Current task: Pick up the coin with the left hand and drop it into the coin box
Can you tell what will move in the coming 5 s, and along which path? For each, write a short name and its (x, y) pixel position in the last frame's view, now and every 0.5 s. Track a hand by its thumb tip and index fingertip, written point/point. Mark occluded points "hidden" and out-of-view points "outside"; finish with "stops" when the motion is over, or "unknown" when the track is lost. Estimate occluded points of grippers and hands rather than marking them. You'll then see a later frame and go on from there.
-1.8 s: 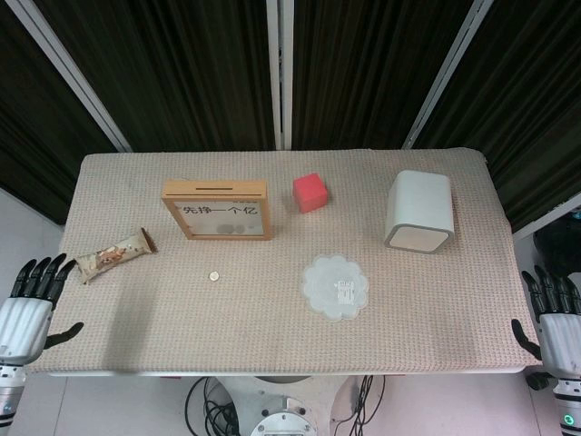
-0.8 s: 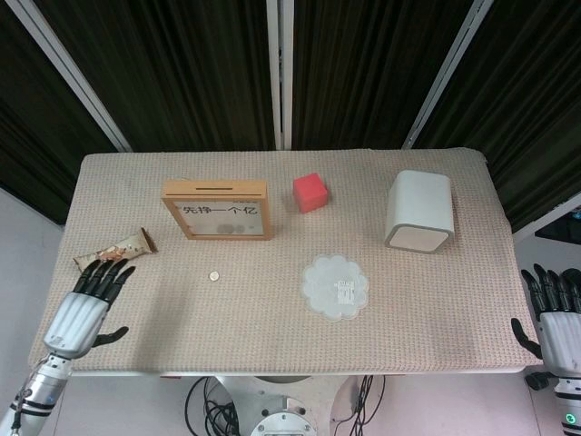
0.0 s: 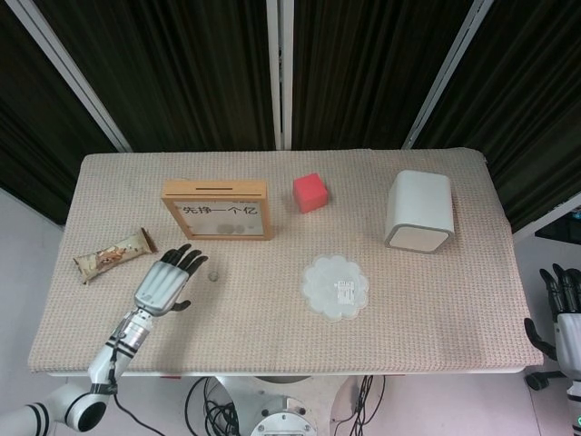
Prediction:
left hand: (190, 302)/(207, 258) (197, 298)/(210, 263) (203, 293)/(212, 266) (207, 289)/(214, 268) (210, 288)/(215, 272) (209, 286)/(214, 274) (211, 284)/(215, 274) (213, 281)/(217, 271) stops

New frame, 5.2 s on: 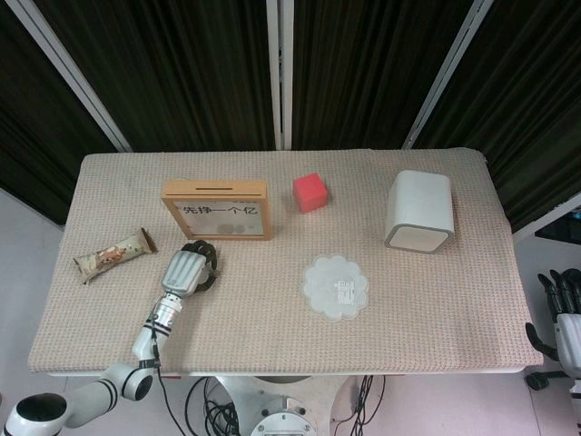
small silver coin: (215, 273) (216, 272) (216, 272) (216, 273) (215, 273) (198, 279) (162, 254) (181, 210) (206, 190) stops
left hand: (213, 277)/(215, 269) (214, 276)/(216, 268) (214, 275)/(214, 270) (215, 275)/(215, 271) (215, 276)/(214, 271) (197, 282)/(195, 277) (160, 257)/(159, 252) (180, 214)/(179, 208) (205, 193)/(203, 188) (206, 193)/(204, 188) (210, 193)/(209, 186)
right hand: (528, 324)/(540, 275) (528, 324)/(540, 275) (528, 324)/(540, 275) (529, 325)/(541, 276) (528, 325)/(539, 276) (525, 324)/(536, 275) (515, 321)/(524, 272) stops

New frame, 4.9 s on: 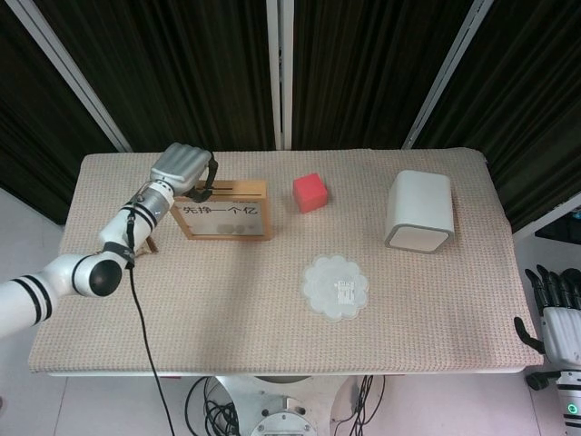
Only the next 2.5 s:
small silver coin: (211, 190) (209, 190) (209, 190) (208, 214) (208, 229) (208, 229)
left hand: (211, 193)/(209, 186) (210, 193)/(208, 188) (210, 193)/(206, 188) (209, 192)/(212, 180) (184, 200)/(193, 163) (109, 271)/(109, 214)

